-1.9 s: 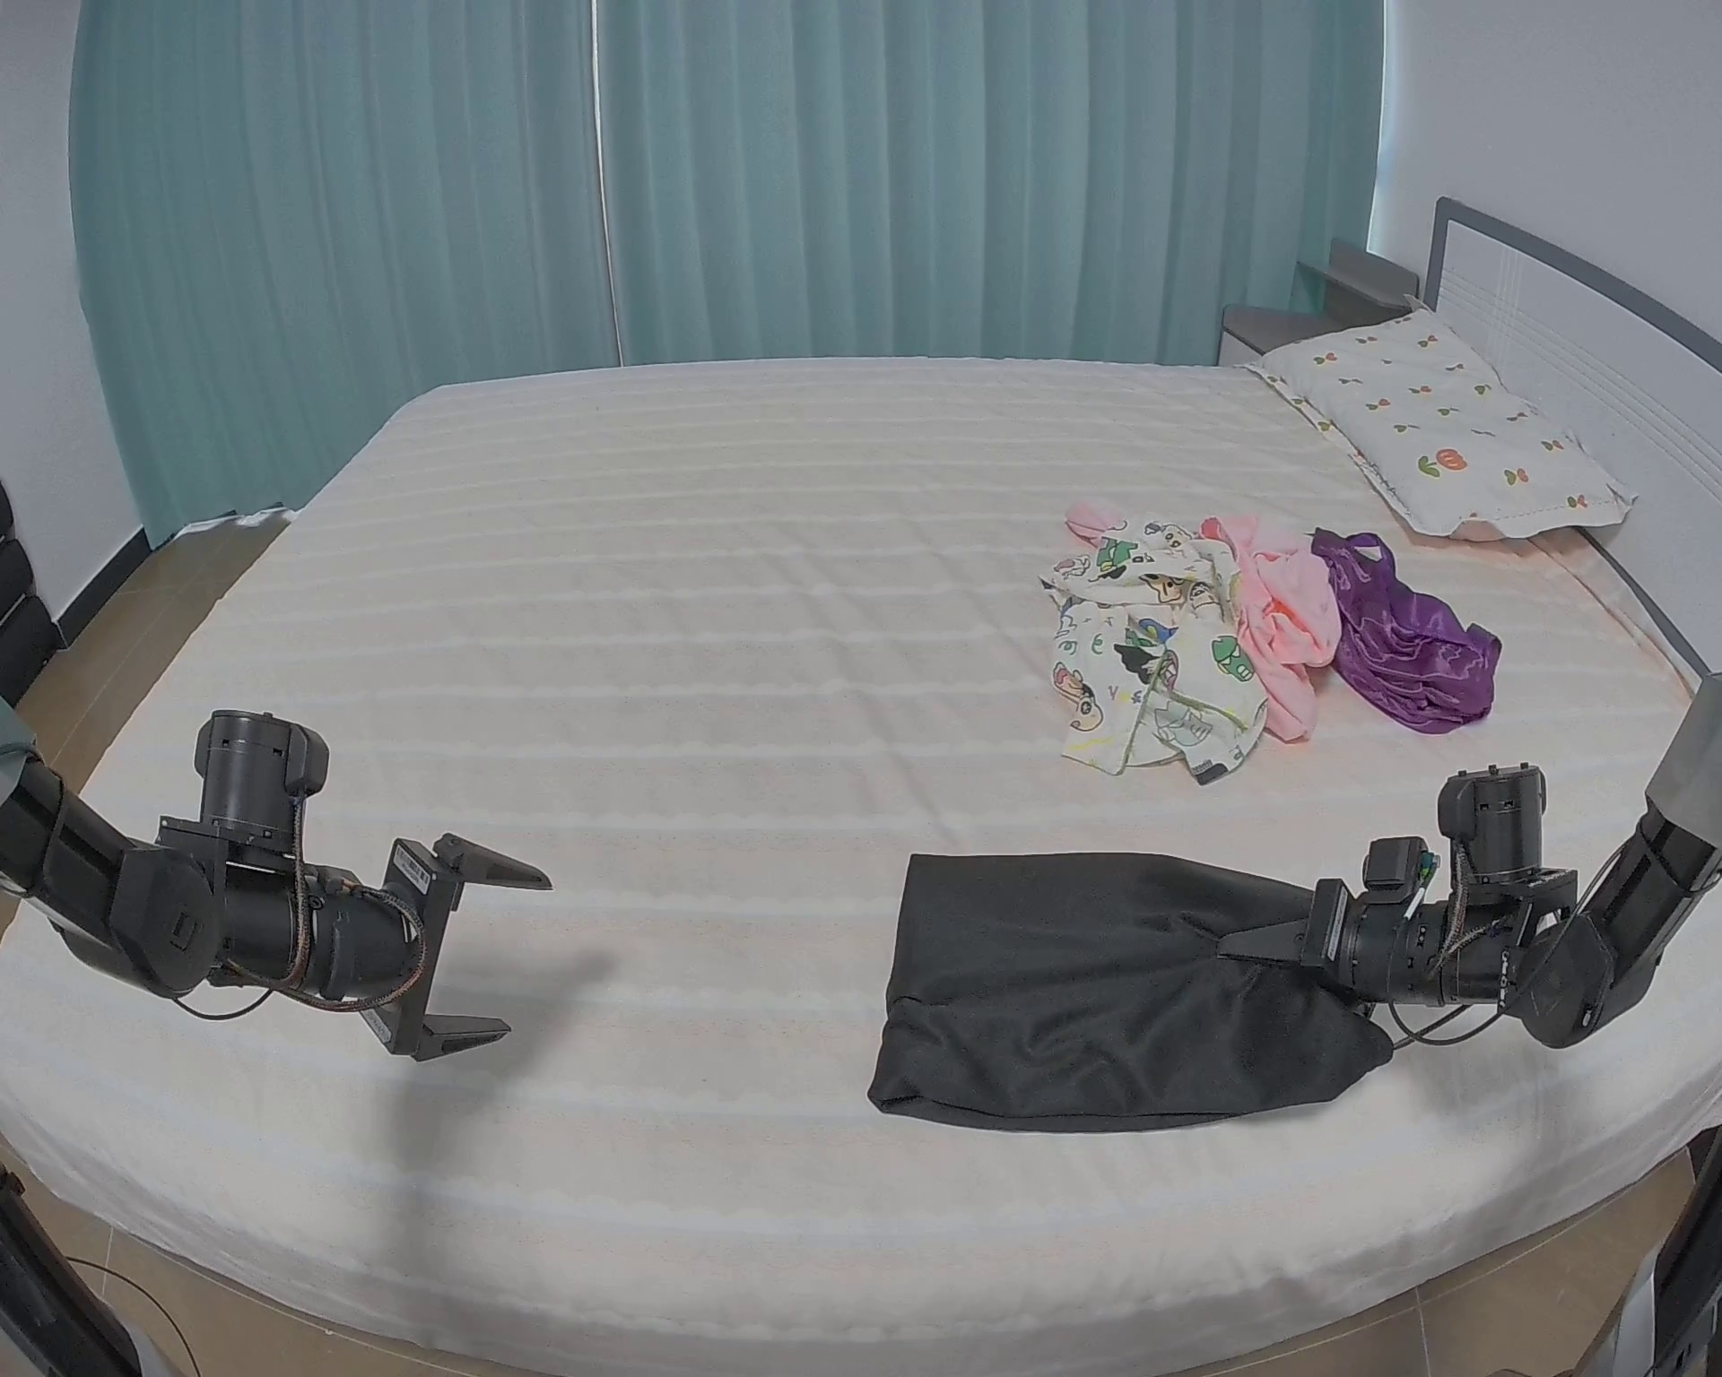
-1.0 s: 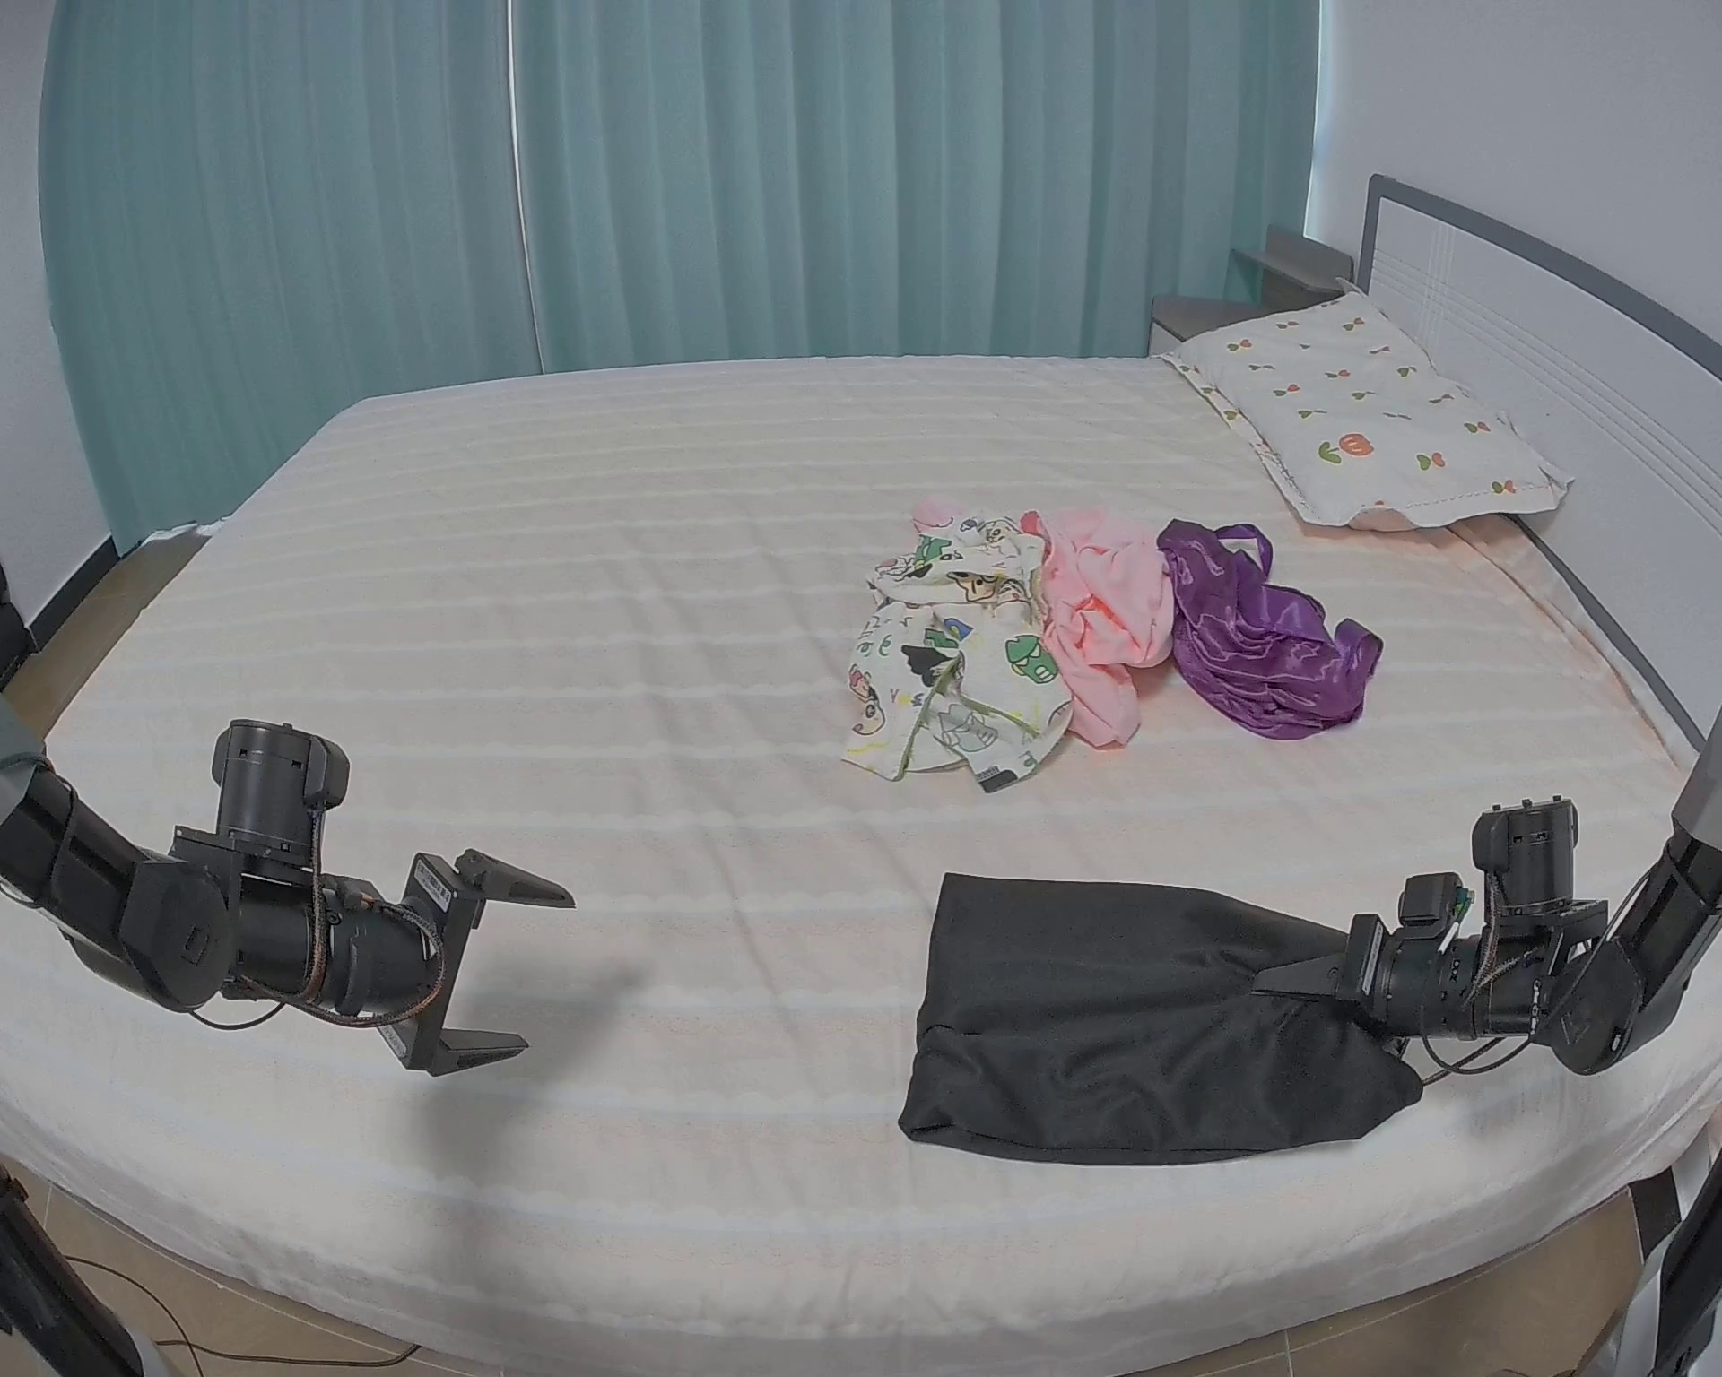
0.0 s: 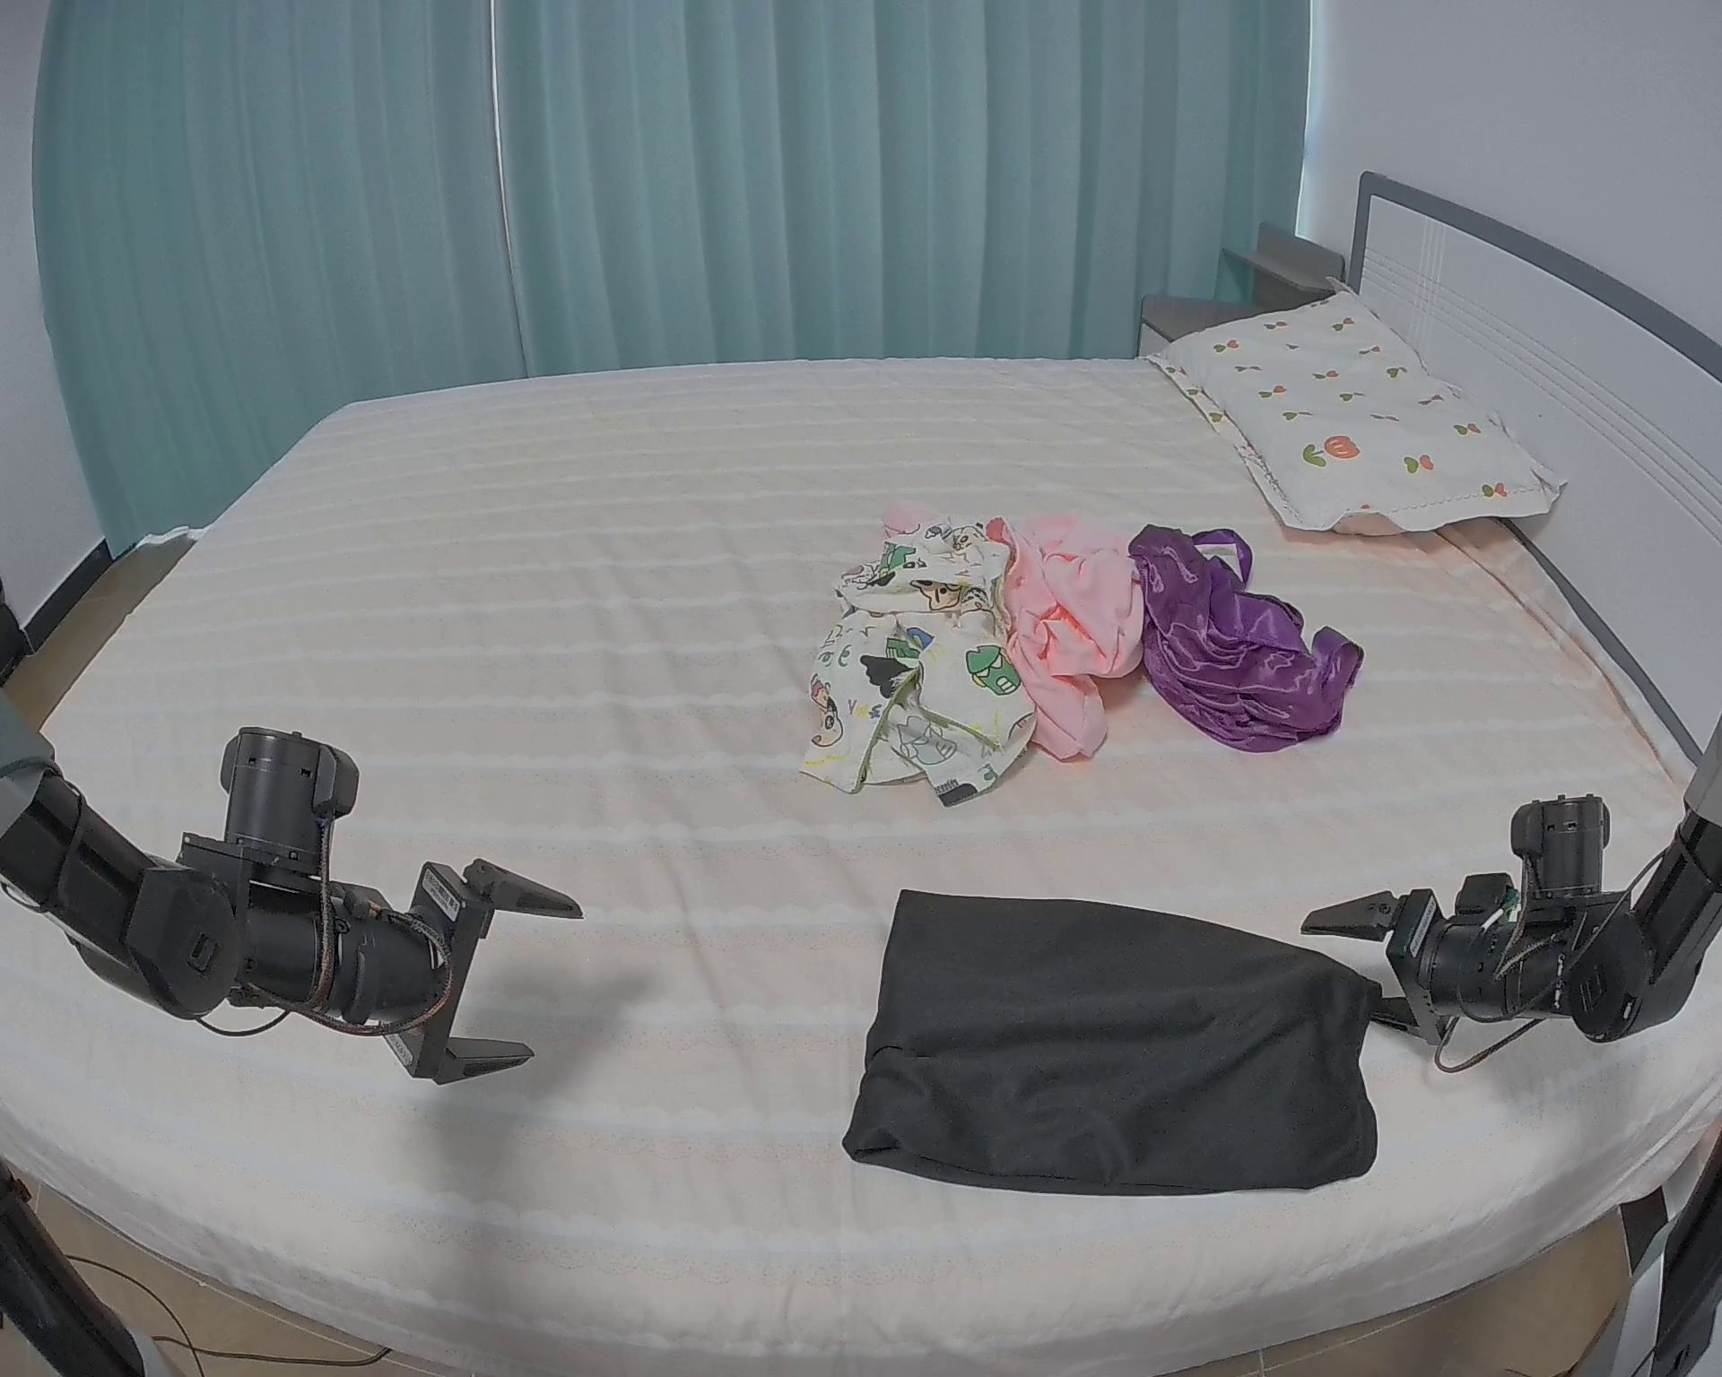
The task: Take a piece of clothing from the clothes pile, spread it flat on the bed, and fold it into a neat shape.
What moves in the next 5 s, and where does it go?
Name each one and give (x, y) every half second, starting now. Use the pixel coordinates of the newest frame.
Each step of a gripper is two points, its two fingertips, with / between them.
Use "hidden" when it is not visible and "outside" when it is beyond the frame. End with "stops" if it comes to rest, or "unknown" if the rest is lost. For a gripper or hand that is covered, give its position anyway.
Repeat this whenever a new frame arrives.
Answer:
robot's left gripper: (531, 1048)/(579, 913) (531, 1048)/(579, 913) (531, 1050)/(579, 915) (532, 1052)/(580, 917) (543, 1059)/(594, 924) (545, 1060)/(596, 925) (546, 1062)/(598, 927) (545, 1061)/(597, 926) (488, 957)/(545, 816) (262, 890)/(300, 762) (63, 970)/(108, 912)
robot's right gripper: (1310, 917)/(1356, 997) (1328, 916)/(1354, 976) (1355, 909)/(1357, 914) (1343, 876)/(1384, 962) (1325, 1008)/(1381, 1065) (1333, 1100)/(1353, 1113) (1358, 1138)/(1362, 1139) (1340, 1108)/(1400, 1134) (1453, 939)/(1510, 977) (1588, 900)/(1629, 921) (1595, 1147)/(1638, 1078)

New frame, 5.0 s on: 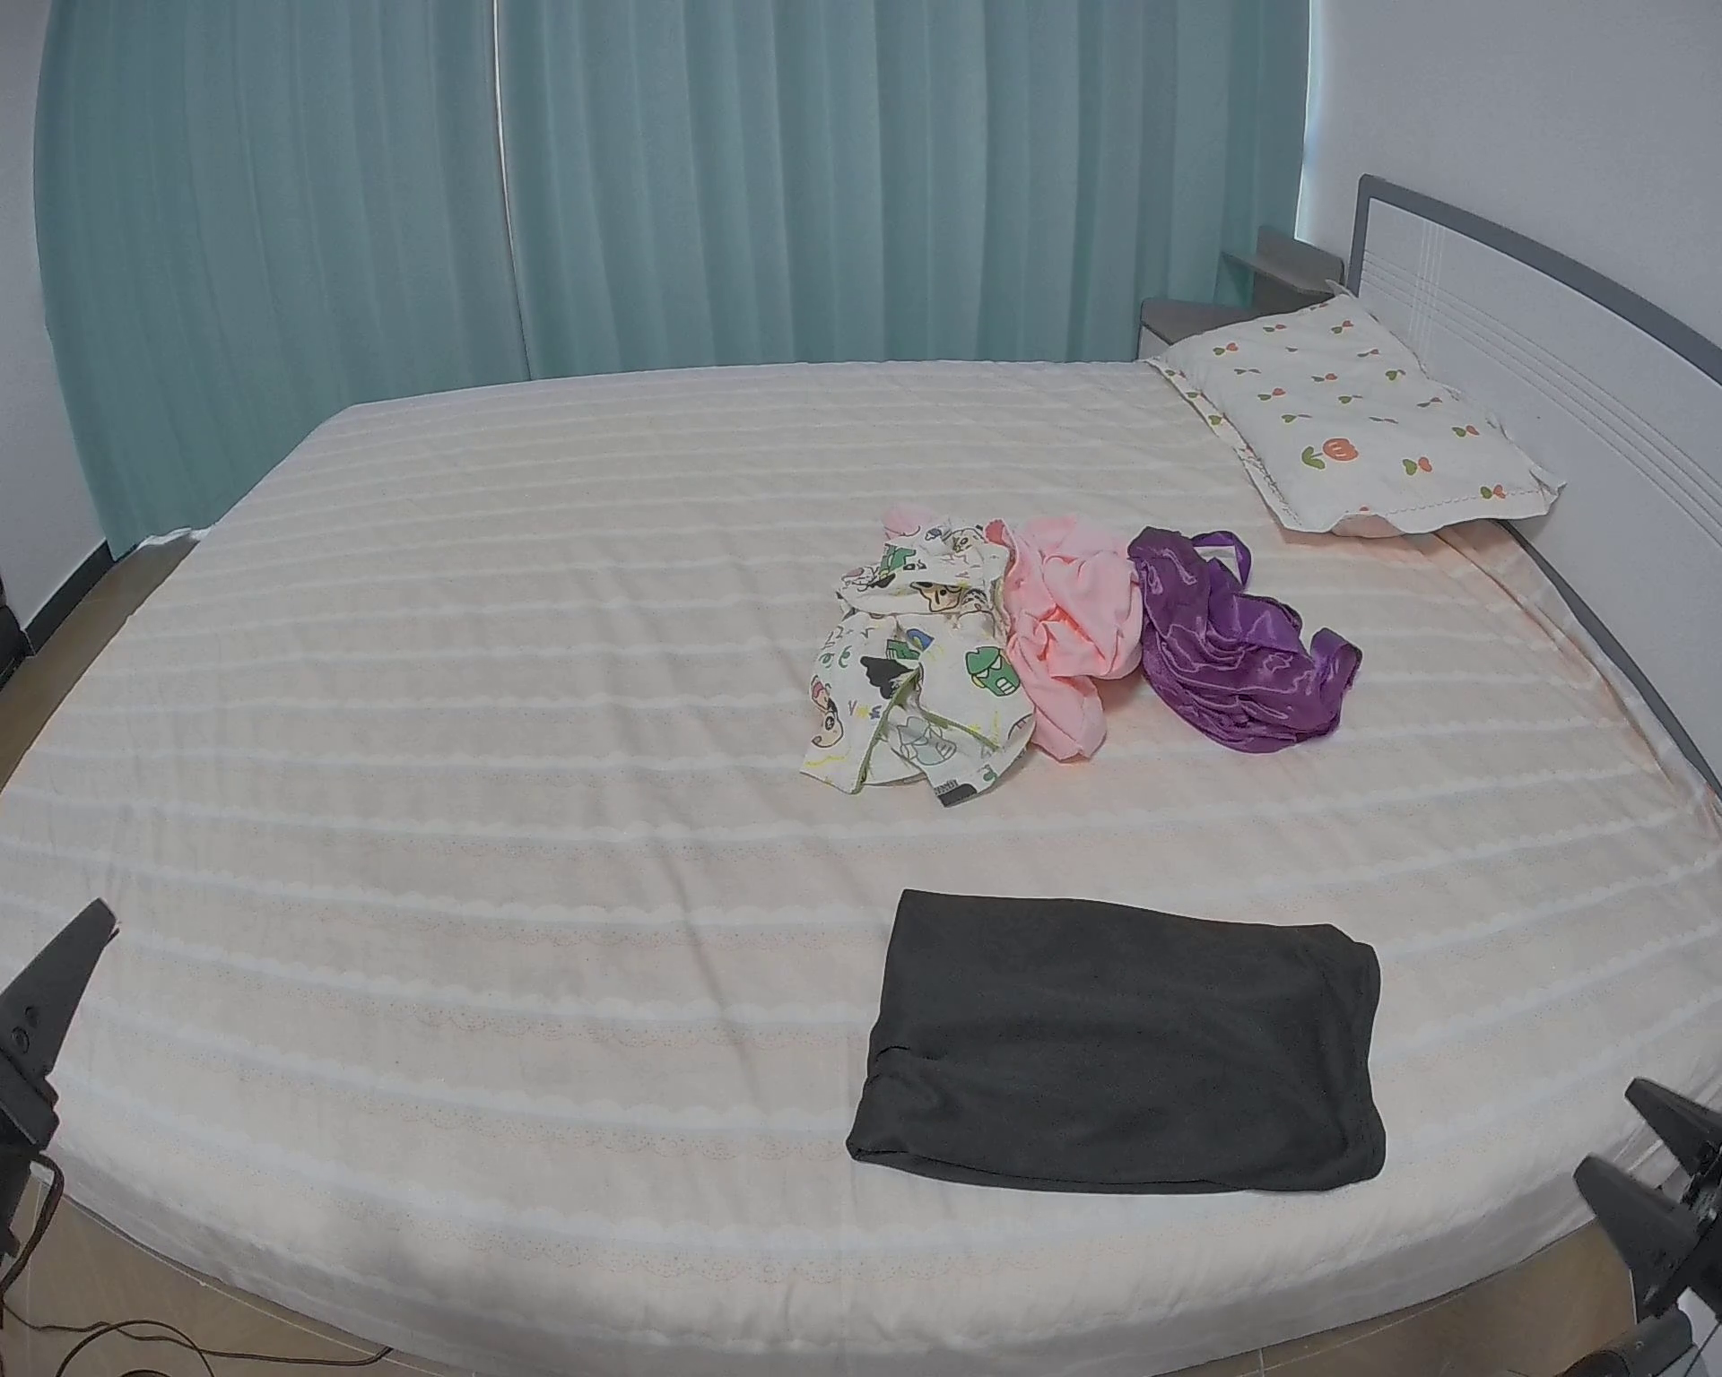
robot's left gripper: (63, 970)/(108, 912) outside/(48, 1004) outside/(78, 1104) (35, 1122)/(144, 1162) (50, 1125)/(163, 1177) (57, 1136)/(166, 1181) (89, 1149)/(213, 1220) stops
robot's right gripper: (1595, 1147)/(1638, 1078) (1560, 1300)/(1636, 1159) (1577, 1224)/(1666, 1123) (1609, 1176)/(1695, 1107) (1592, 1196)/(1684, 1112) (1616, 1168)/(1699, 1106) (1624, 1158)/(1719, 1089) (1601, 1181)/(1690, 1103) (1613, 1167)/(1715, 1088) (1602, 1176)/(1698, 1106) (1612, 1165)/(1705, 1099)

